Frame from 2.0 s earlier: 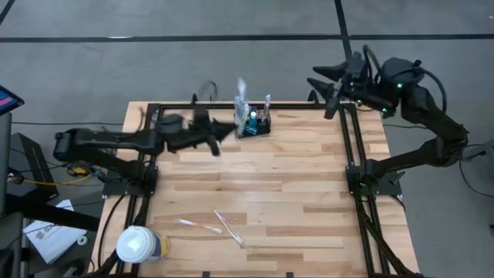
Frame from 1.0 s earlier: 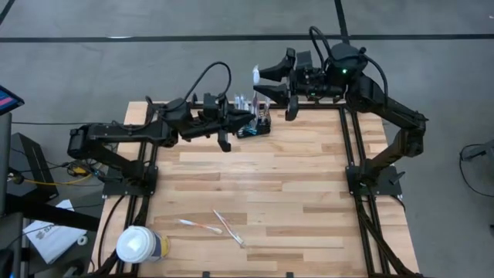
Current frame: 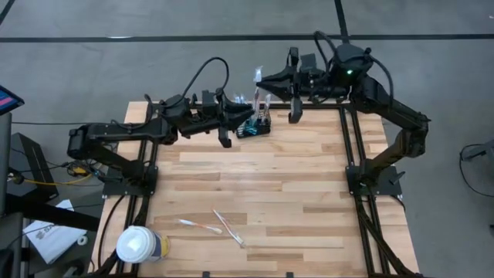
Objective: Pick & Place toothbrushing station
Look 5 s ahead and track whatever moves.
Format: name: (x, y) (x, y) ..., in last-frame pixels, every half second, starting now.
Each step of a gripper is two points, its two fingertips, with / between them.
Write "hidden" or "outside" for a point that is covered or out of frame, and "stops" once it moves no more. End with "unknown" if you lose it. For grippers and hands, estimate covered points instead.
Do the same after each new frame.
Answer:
wrapped purple toothbrush: (257, 94) (288, 87) (283, 94) (273, 97) (267, 96) (262, 98) (261, 102) (259, 106) stops
robot's left gripper: (254, 109)/(254, 113) (245, 99)/(248, 108) (240, 88)/(243, 96) (235, 81)/(238, 88) (236, 88)/(239, 94) (236, 89)/(239, 95) (236, 89)/(239, 95) (236, 89)/(239, 95) (236, 94)/(239, 100) stops
robot's right gripper: (258, 79)/(258, 79) (293, 67)/(293, 67) (282, 93)/(282, 93) (268, 88)/(268, 88) (269, 84)/(269, 84) (261, 86)/(261, 86) (261, 89)/(261, 89) (255, 98)/(255, 98) (253, 100)/(253, 100) (252, 99)/(255, 96) (256, 89)/(262, 84)

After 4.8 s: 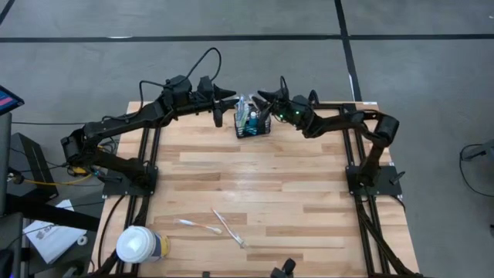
wrapped pink toothbrush: (199, 225) (199, 225) (199, 225) (199, 225) (199, 225) (199, 225) (199, 225) (199, 225) (202, 225) (214, 204) (241, 129)
robot's left gripper: (236, 94)/(239, 100) (237, 100)/(239, 106) (238, 91)/(240, 97) (234, 86)/(234, 92) (205, 149)/(206, 153) (200, 207)/(198, 216) (214, 221)/(213, 230) (214, 226)/(212, 235) (215, 233)/(215, 233) (233, 205)/(233, 205) (241, 111)/(241, 111)
robot's right gripper: (252, 96)/(257, 92) (277, 81)/(282, 74) (297, 79)/(300, 71) (291, 98)/(292, 91) (262, 130)/(263, 122) (266, 125)/(266, 117) (267, 129)/(267, 122) (268, 132)/(268, 124) (269, 132)/(269, 124) (271, 124)/(270, 116) (272, 107)/(272, 100)

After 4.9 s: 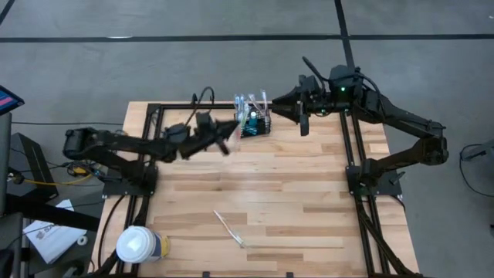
wrapped pink toothbrush: (239, 132) (249, 119) (260, 105) (264, 105) (265, 107) (266, 109) (266, 111) (266, 112) (268, 115) stops
wrapped green toothbrush: (245, 117) (244, 117) (244, 117) (243, 118) (243, 118) (242, 119) hidden hidden hidden (237, 120) (234, 121)
robot's left gripper: (239, 121)/(239, 121) (258, 97)/(258, 97) (264, 92)/(264, 92) (263, 91)/(263, 91) (267, 91)/(267, 91) (270, 100)/(270, 100) (271, 103)/(271, 103) (272, 106)/(273, 107) (271, 103)/(274, 108) (271, 98)/(273, 103) (270, 99)/(272, 105)
robot's right gripper: (272, 110)/(272, 102) (273, 100)/(274, 93) (274, 101)/(274, 94) (274, 102)/(274, 95) (274, 101)/(274, 95) (274, 102)/(274, 97) (276, 101)/(276, 96) (276, 102)/(276, 96) (276, 102)/(276, 96) (276, 100)/(276, 95) (286, 88)/(287, 82)

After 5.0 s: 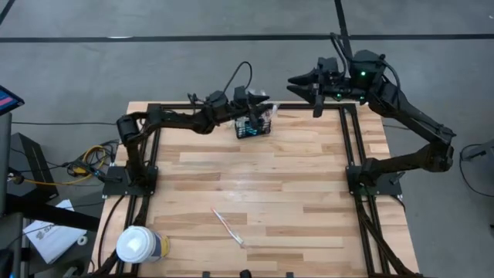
wrapped green toothbrush: (234, 121) (233, 118) (212, 132) (191, 148) (191, 148) (191, 148) (191, 148) (195, 148) (198, 118) (219, 102) (233, 108)
robot's left gripper: (270, 99)/(272, 105) (270, 97)/(271, 98) (265, 89)/(265, 89) (243, 110)/(245, 114) (210, 135)/(212, 142) (201, 147)/(202, 156) (206, 148)/(206, 156) (209, 153)/(209, 154) (211, 98)/(211, 98) (214, 88)/(214, 89) (229, 94)/(230, 95)

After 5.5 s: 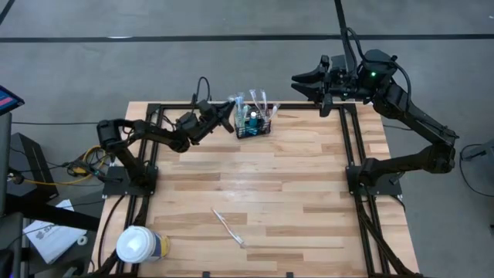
wrapped orange toothbrush: (229, 229) (229, 229) (229, 229) (229, 229) (229, 229) (229, 229) (229, 229) (229, 229) (236, 191) (245, 143) (254, 96)
robot's left gripper: (235, 101)/(235, 102) (241, 113)/(242, 113) (240, 111)/(243, 115) (236, 106)/(241, 113) (235, 147)/(236, 152) (214, 195)/(213, 203) (213, 203)/(210, 211) (215, 208)/(211, 215) (218, 211)/(217, 213) (250, 188)/(250, 189) (250, 122)/(250, 123)
robot's right gripper: (291, 85)/(291, 79) (291, 86)/(291, 80) (290, 89)/(290, 83) (295, 84)/(295, 77) (295, 84)/(295, 77) (295, 84)/(295, 78) (294, 89)/(293, 82) (294, 89)/(293, 83) (294, 89)/(293, 82) (294, 86)/(294, 79) (275, 82)/(274, 75)

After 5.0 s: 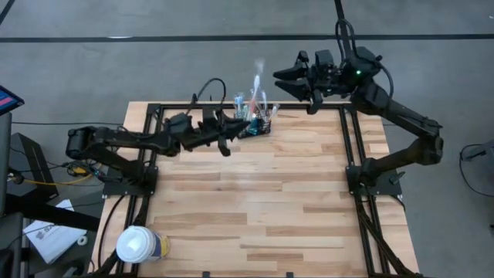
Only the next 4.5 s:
wrapped orange toothbrush: (254, 96) (260, 91) (267, 86) (273, 84) (277, 86) (281, 88) (278, 92) (270, 98) (263, 102) (264, 97)
robot's left gripper: (250, 122)/(250, 123) (253, 107)/(253, 107) (267, 108)/(267, 108) (267, 108)/(267, 109) (267, 108)/(267, 110) (265, 113)/(268, 123) (248, 94)/(252, 101) stops
robot's right gripper: (275, 82)/(274, 75) (273, 82)/(271, 73) (272, 82)/(270, 75) (271, 81)/(270, 77) (271, 85)/(271, 85) (283, 77)/(283, 77) (279, 104)/(279, 104) (277, 109)/(277, 109) (260, 99)/(260, 99) (264, 93)/(264, 93)

